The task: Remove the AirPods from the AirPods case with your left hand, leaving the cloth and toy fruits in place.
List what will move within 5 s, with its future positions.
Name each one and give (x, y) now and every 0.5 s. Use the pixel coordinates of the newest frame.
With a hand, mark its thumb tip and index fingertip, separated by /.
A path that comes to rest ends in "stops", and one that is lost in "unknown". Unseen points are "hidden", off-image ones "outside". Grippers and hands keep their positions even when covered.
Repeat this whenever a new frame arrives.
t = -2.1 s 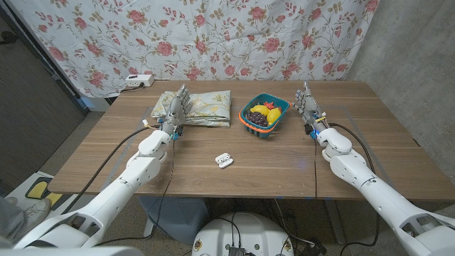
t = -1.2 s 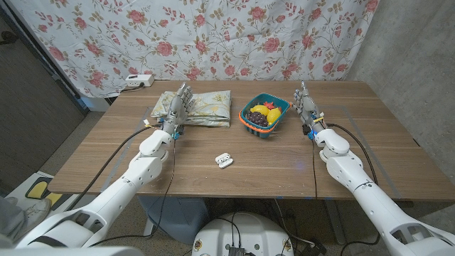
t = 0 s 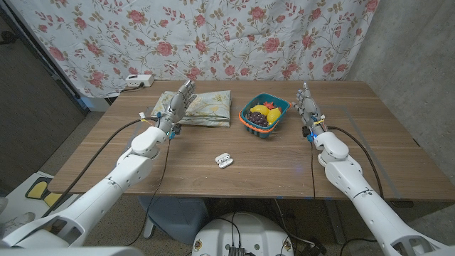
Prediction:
left robot hand: (194, 94)/(190, 80) (195, 92)/(192, 80) (194, 88)/(190, 79) (195, 82)/(190, 77) (197, 78)/(191, 72) (201, 79)/(195, 68) (205, 80)/(199, 65) (212, 85)/(206, 65) (218, 90)/(213, 66) (223, 94)/(220, 68) (228, 99)/(228, 71)

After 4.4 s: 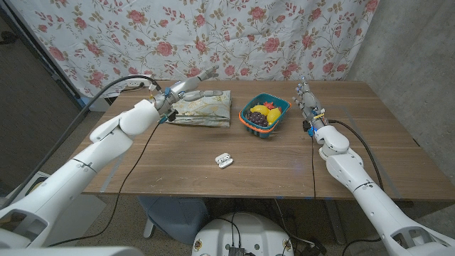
left robot hand: (223, 93)/(218, 67) (227, 98)/(226, 71) (231, 103)/(234, 75) (233, 109)/(238, 78) (234, 114)/(242, 81) (233, 120)/(246, 86) (231, 124)/(248, 91) (226, 127)/(249, 97) (223, 128)/(249, 105) (221, 129)/(250, 109) (219, 130)/(250, 112)

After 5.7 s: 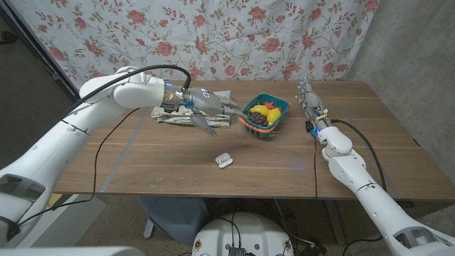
left robot hand: (215, 135)/(247, 118) (212, 137)/(243, 121) (208, 138)/(239, 123) (205, 139)/(236, 125) (203, 140)/(234, 126) (202, 142)/(234, 128) (201, 145)/(233, 131) (200, 146)/(231, 132) (200, 147)/(231, 133) (199, 149)/(231, 135) (199, 151)/(231, 137)

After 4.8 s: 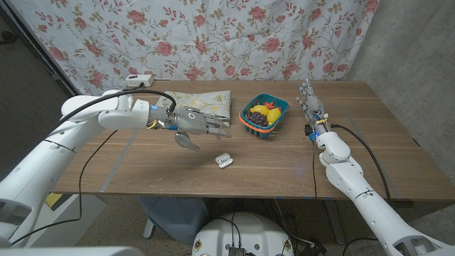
left robot hand: (199, 150)/(231, 137) (200, 152)/(232, 138) (201, 153)/(232, 139) (202, 154)/(233, 141) (203, 155)/(233, 142) (205, 157)/(234, 143) (208, 158)/(236, 144) (210, 160)/(237, 145) (211, 160)/(238, 144) stops

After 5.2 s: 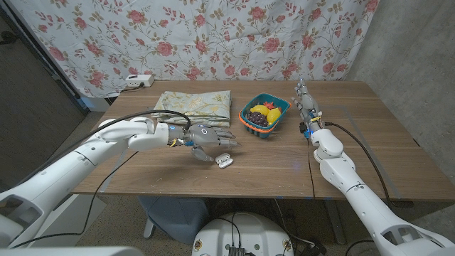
left robot hand: (214, 161)/(240, 145) (215, 161)/(241, 144) (216, 162)/(242, 145) (216, 162)/(242, 145) (217, 163)/(243, 146) (218, 164)/(244, 148) (218, 165)/(244, 149) (220, 166)/(245, 149) stops

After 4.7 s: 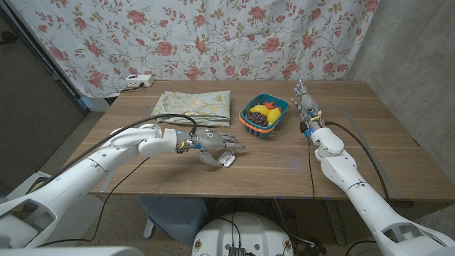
white AirPods case with earbuds: (227, 160) (227, 160) (228, 160) (230, 155) (233, 147) (237, 137) (241, 128) (242, 119) (242, 110) (238, 102) (236, 97)
left robot hand: (222, 166)/(245, 148) (223, 167)/(246, 148) (224, 167)/(248, 147) (226, 163)/(248, 141) (231, 155)/(249, 130) (236, 146)/(250, 119) (240, 137)/(252, 107) (242, 128)/(249, 96) (243, 119)/(244, 86) (242, 110)/(237, 78) (239, 105)/(233, 74)

